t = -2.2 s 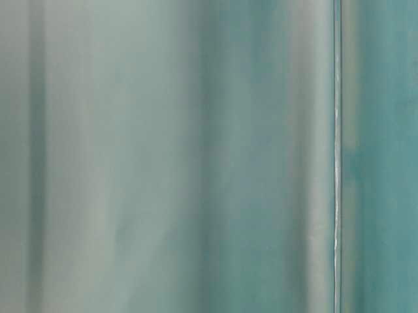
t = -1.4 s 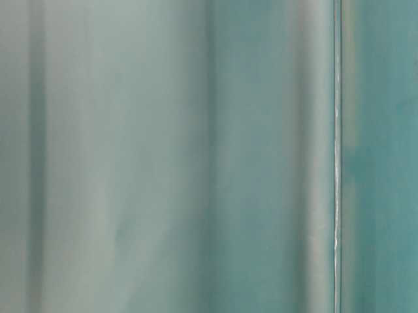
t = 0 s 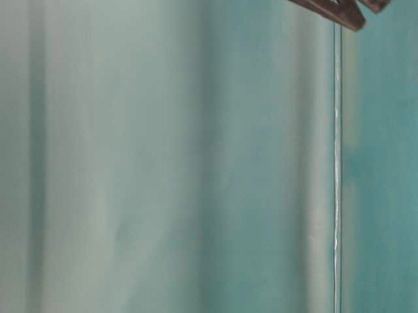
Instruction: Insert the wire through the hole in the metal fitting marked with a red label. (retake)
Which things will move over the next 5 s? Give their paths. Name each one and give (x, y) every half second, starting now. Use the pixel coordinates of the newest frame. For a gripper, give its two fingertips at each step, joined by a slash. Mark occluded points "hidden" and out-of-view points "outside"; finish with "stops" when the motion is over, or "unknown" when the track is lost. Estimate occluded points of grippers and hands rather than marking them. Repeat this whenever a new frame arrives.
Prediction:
thin white wire: hidden hidden hidden hidden hidden hidden hidden (364, 77) (353, 73) (333, 65) (372, 65)
right gripper: (360, 27)/(380, 9) (405, 39)/(411, 18) outside outside outside outside outside (360, 80)/(366, 74) (348, 72)/(355, 66) (329, 59)/(336, 53) (367, 39)/(376, 33)
left gripper: outside (359, 310)/(364, 312) (360, 309)/(367, 311) (361, 308)/(368, 310) (361, 306)/(368, 310) (360, 306)/(367, 309) (360, 306)/(367, 309) (346, 298)/(354, 302) (331, 294)/(340, 298) (315, 291)/(325, 295) (370, 273)/(381, 276)

